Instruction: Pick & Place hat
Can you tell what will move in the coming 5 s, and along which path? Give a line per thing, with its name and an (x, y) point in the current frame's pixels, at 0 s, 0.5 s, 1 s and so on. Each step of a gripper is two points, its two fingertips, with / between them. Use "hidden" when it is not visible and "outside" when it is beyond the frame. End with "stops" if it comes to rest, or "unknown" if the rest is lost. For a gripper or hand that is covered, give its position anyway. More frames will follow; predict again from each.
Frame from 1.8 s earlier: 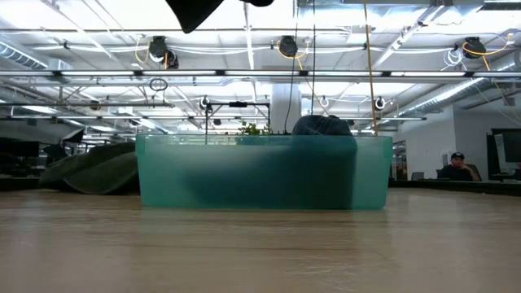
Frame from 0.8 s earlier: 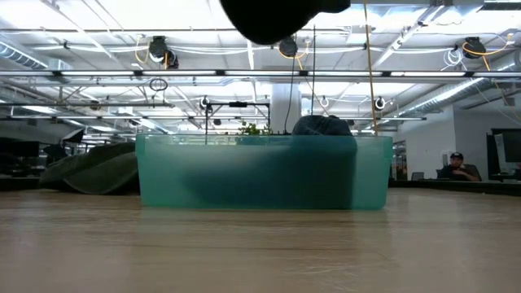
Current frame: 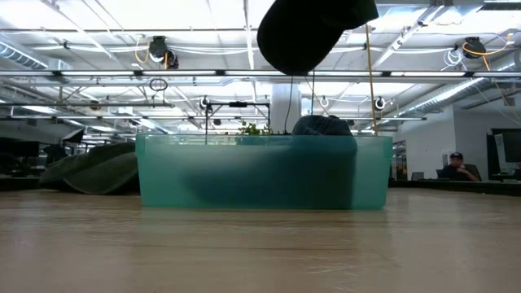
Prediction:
navy baseball cap: (316, 19) (282, 34) (271, 55) (260, 77) (252, 98) (259, 137) (262, 144) (257, 139) (256, 137) stops
robot's right gripper: outside outside outside (227, 31)/(227, 31) (236, 53)/(236, 53) (255, 126)/(255, 126) (267, 161)/(266, 160) (263, 130)/(253, 116) (286, 125)/(266, 103) (305, 88)/(285, 68) (306, 13)/outside

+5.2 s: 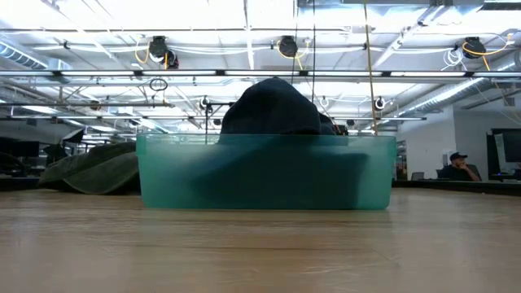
olive green cap: (98, 168) (98, 168) (98, 168) (98, 168) (98, 168) (98, 168) (98, 168) (98, 168) (98, 168) (94, 154) (130, 105)
robot's left gripper: outside outside (152, 20)/(164, 9) (134, 38)/(149, 32) (106, 79)/(123, 81) (118, 106)/(131, 107) (111, 126)/(123, 123) (94, 153)/(104, 152) (104, 152)/(104, 152) (101, 139)/(101, 139) (117, 79)/(117, 79)

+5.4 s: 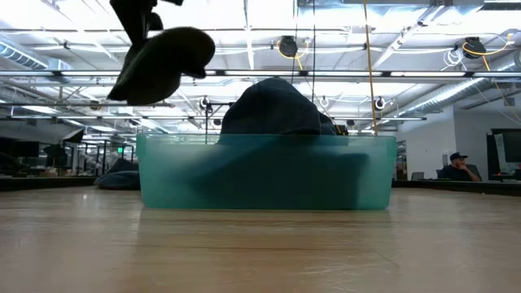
olive green cap: (160, 66) (163, 54) (167, 42) (181, 25) (194, 12) (200, 9) (205, 10) (209, 13) (225, 18) (258, 25) (273, 33)
robot's left gripper: (136, 54)/(136, 54) (140, 47)/(140, 47) (148, 36)/(148, 36) (164, 14)/(164, 14) (184, 2)/(184, 2) outside outside outside outside/(188, 3) (195, 7)/(190, 5) outside
robot's right gripper: outside outside outside outside outside outside/(260, 17) outside/(236, 8) outside outside outside outside

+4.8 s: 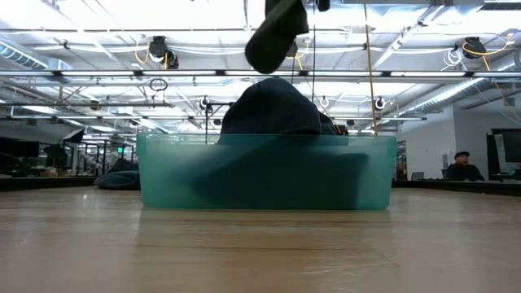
olive green cap: (278, 29) (280, 40) (280, 63) (266, 85) (251, 106) hidden hidden hidden hidden hidden hidden
robot's left gripper: (194, 3)/outside outside stops
robot's right gripper: outside (270, 1)/(270, 1) (261, 31)/(261, 31) (250, 58)/(250, 58) (231, 84)/(231, 84) (255, 119)/(255, 119) (277, 159)/(277, 159) (272, 132)/(271, 130) (284, 110)/(285, 108) (288, 61)/(291, 60) outside

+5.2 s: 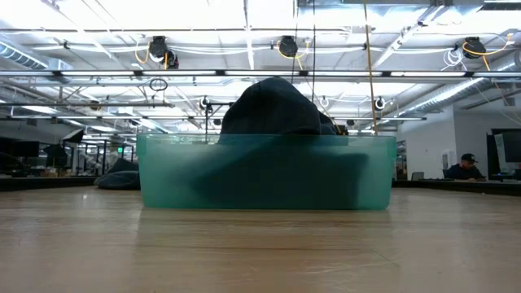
dark blue-gray hat: (132, 175) (132, 175) (132, 175) (132, 175) (132, 175) (132, 175) (132, 175) (139, 171) (172, 152) (180, 116) (182, 54)
robot's left gripper: outside (140, 33)/(155, 27) (124, 54)/(141, 53) (126, 107)/(147, 109) (120, 141)/(147, 146) (138, 159)/(166, 160) (143, 171)/(170, 170) (148, 173)/(160, 172) (169, 157)/(170, 156) (183, 87)/(183, 86) (182, 22)/(182, 22)

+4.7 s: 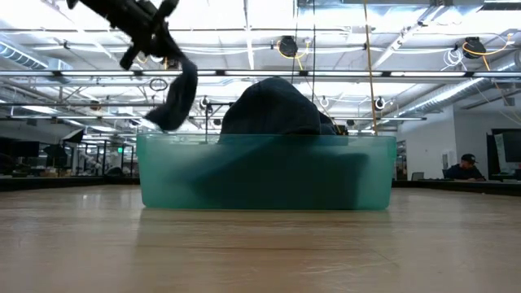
dark blue-gray hat: (177, 96) (186, 26) hidden hidden (401, 1) (400, 2) (399, 2) (400, 2) (400, 2) hidden hidden
robot's left gripper: (181, 60)/(182, 60) outside outside outside outside outside outside outside outside outside outside

